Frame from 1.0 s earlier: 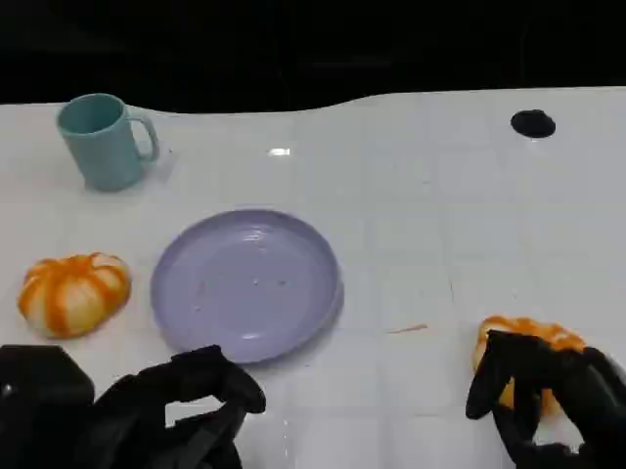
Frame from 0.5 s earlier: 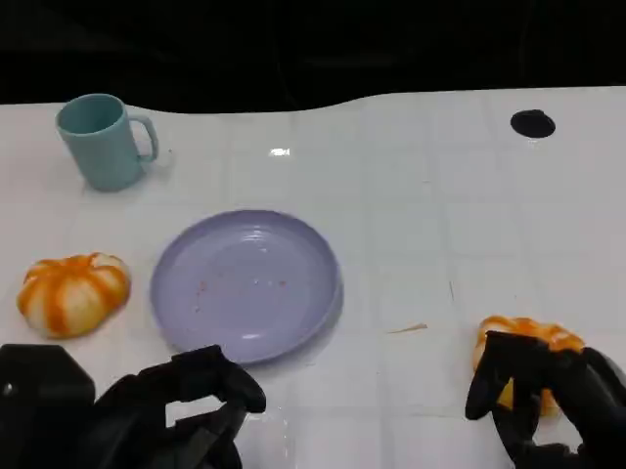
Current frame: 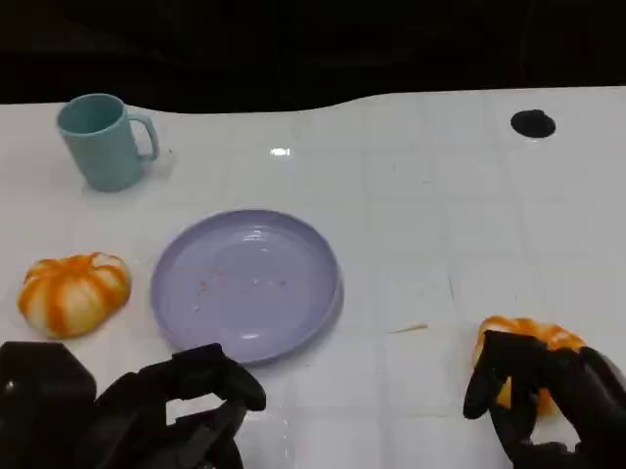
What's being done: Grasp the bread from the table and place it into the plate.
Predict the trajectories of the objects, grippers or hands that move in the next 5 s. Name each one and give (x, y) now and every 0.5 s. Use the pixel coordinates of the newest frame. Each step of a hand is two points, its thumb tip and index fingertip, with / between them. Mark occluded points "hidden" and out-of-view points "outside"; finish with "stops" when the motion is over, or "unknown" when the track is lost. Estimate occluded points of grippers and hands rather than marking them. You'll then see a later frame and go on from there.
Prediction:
orange striped bread bun: (529, 366) (529, 366) (529, 366) (529, 366) (526, 361) (522, 353) (517, 346) (524, 340) (503, 311) (434, 271) (343, 249)
hand on the left: (239, 404)/(258, 405) (239, 401)/(258, 403) (238, 400)/(257, 402) (240, 400)/(260, 402) (241, 400)/(261, 402) (242, 400)/(262, 402) (242, 400)/(263, 402) (243, 400)/(263, 402) (245, 401)/(265, 403) (248, 402)/(269, 404) (252, 406)/(272, 408)
hand on the right: (495, 407)/(471, 413) (495, 400)/(465, 401) (506, 417)/(463, 365) (526, 427)/(475, 326) (520, 417)/(476, 318) (508, 403)/(474, 317) (495, 388)/(472, 317) (496, 383)/(480, 326) (478, 356)/(462, 303) (409, 314)/(399, 264) (323, 288)/(309, 243)

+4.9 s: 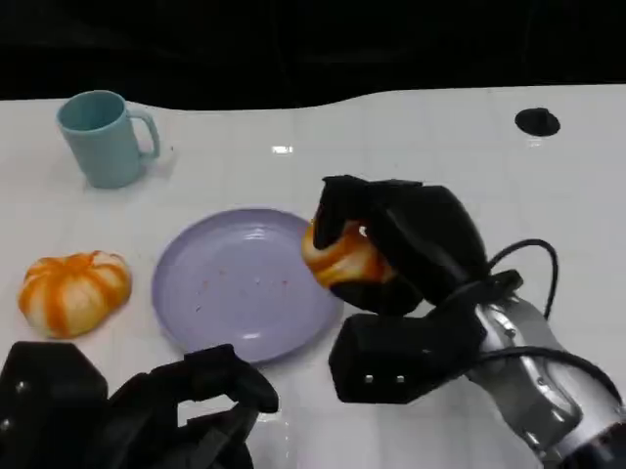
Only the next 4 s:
orange striped bread bun: (354, 249) (299, 250) (276, 269) (271, 294) (266, 303) stops
hand on the right: (334, 288)/(321, 243) (281, 287)/(264, 243) (265, 298)/(236, 237) (269, 306)/(227, 225) (282, 314)/(234, 225) (325, 345)/(278, 252) (394, 372)/(352, 300) (466, 386)/(436, 370) (506, 398)/(476, 409)

